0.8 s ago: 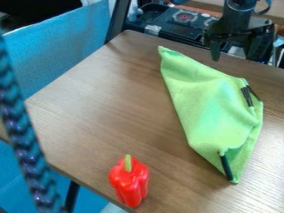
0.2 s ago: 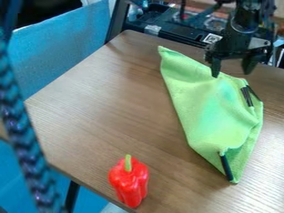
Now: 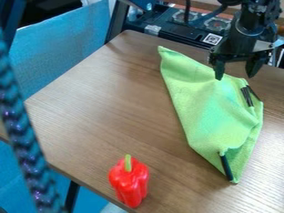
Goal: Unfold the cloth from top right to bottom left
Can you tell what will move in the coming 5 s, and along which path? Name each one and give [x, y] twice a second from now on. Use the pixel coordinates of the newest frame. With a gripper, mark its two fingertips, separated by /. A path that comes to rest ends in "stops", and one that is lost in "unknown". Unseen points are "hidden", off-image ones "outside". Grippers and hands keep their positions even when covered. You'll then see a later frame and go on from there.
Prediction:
green cloth: [216, 109] [216, 109] [216, 109] [216, 109] [216, 109] [216, 109] [216, 109] [214, 110] [210, 110] [204, 109] [194, 104]
robot gripper: [219, 80]/[250, 77] [225, 83]/[256, 81] [233, 90]/[266, 89] [231, 95]/[262, 95] [232, 100]/[263, 101] [234, 105]/[259, 106] [241, 106]/[251, 107] [242, 102]/[247, 102] [221, 87]/[227, 87] [190, 74]/[196, 73] [137, 77]/[143, 76]

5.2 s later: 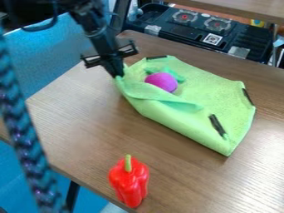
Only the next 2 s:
green cloth: [190, 102] [168, 101] [147, 102] [145, 103] [137, 104]
purple plush beet: [163, 81] [151, 81] [140, 80] [137, 81] [130, 82]
robot gripper: [116, 78]/[122, 77] [90, 74]/[96, 72] [67, 74]/[73, 71] [62, 86]/[68, 84] [52, 93]/[59, 91]

